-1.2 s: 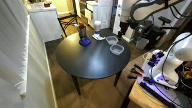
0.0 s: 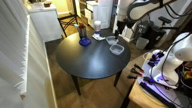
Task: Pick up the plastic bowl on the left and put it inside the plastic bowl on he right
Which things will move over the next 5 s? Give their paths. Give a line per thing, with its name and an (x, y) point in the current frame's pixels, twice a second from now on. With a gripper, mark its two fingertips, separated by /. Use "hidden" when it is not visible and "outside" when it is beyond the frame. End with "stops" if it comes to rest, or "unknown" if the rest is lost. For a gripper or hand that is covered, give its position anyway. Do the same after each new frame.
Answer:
clear plastic bowl: (117, 49) (117, 49) (117, 49) (117, 49) (117, 49) (117, 49) (117, 49) (117, 49) (116, 49) (116, 47) (117, 44)
gripper: (121, 34)/(116, 39) (115, 34)/(111, 38) (113, 38)/(109, 42) (113, 38)/(109, 42) (111, 39)/(107, 43) (114, 45)/(110, 48) (116, 47)/(112, 50) (114, 49)/(110, 51) (111, 50)/(110, 50) (111, 48)/(111, 49) (112, 45)/(112, 46)

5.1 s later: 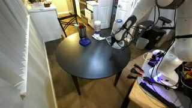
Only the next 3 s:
clear plastic bowl: (117, 44) (117, 38) (115, 32) (110, 34) (111, 36) (112, 38) (112, 39)
gripper: (113, 45)/(112, 46) (114, 39)/(113, 40) (113, 34)/(112, 35) (107, 37)/(107, 38) (108, 39)/(108, 40) (111, 41)/(111, 41) (110, 40)/(110, 42)

